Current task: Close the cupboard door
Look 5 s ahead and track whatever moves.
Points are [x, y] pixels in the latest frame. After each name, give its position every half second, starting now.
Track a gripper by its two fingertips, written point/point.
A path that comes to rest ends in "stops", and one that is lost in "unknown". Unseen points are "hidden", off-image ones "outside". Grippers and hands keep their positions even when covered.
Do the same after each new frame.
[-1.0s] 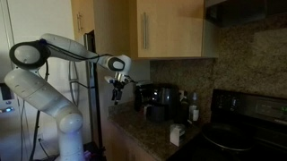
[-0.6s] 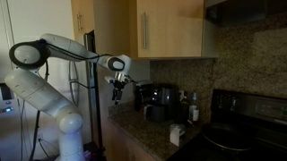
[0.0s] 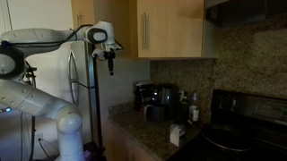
light wooden cupboard door with metal handle: [170, 28] [170, 28] [170, 28] [170, 28] [170, 28] [171, 28] [172, 28] [174, 28] [174, 28] stops
gripper: [113, 75]/[112, 71] [106, 66]/[108, 60] [119, 59]/[122, 51] [123, 49]/[127, 37] [135, 48]/[139, 35] [139, 47]/[143, 35] [141, 48]/[142, 38] [144, 50]/[144, 41] [144, 42]/[144, 31] [145, 26]/[146, 10] [151, 44]/[153, 32]

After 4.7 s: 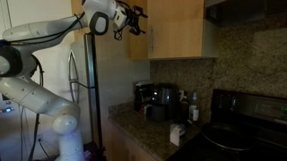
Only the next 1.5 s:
gripper: [146, 32]/[147, 18] [156, 47]/[159, 36] [162, 43]/[163, 32] [164, 43]/[166, 33]

